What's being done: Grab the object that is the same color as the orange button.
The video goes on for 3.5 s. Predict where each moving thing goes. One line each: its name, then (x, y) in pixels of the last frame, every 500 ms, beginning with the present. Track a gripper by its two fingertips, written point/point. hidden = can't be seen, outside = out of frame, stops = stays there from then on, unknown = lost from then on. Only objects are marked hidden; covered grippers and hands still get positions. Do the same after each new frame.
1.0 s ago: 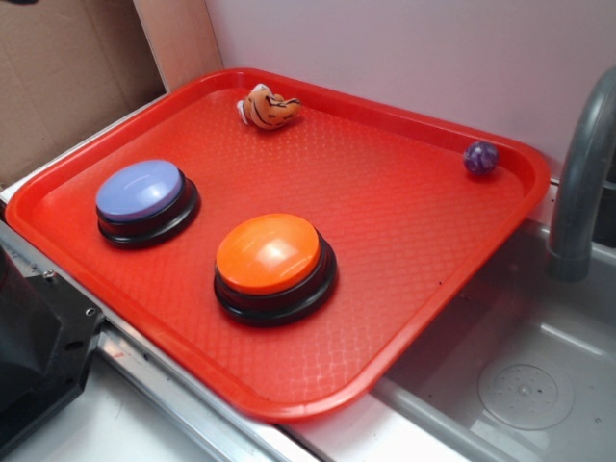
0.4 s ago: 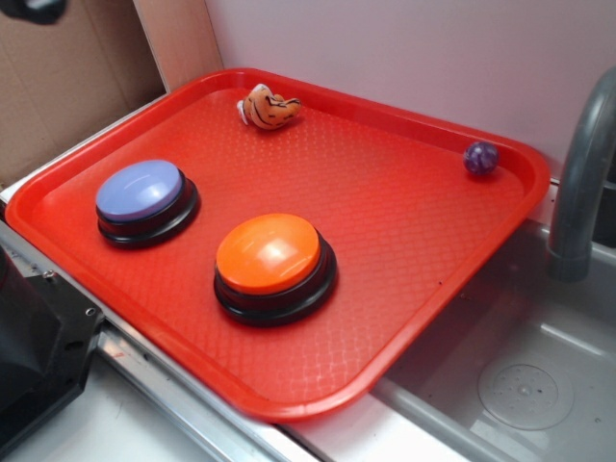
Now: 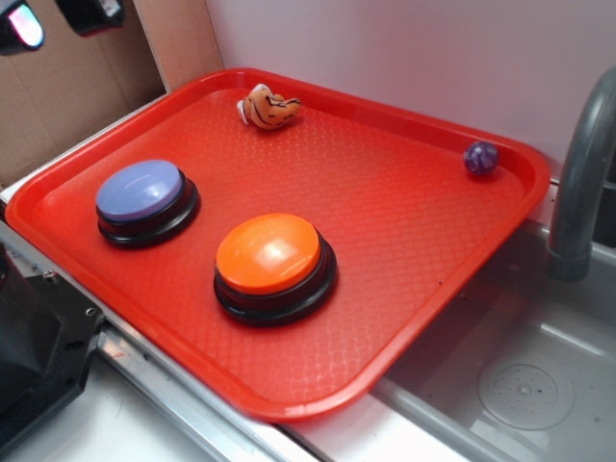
orange striped plush toy: (269, 109) (269, 109) (269, 109) (269, 109) (268, 108) (265, 105) (220, 82) (176, 42)
robot's right gripper: (52, 49)/(115, 33) (63, 48)/(128, 27) (111, 82)/(175, 56) (199, 106)/(257, 70) (248, 113)/(307, 86) (255, 127)/(301, 112) (221, 104)/(252, 92) (198, 54)/(230, 52)

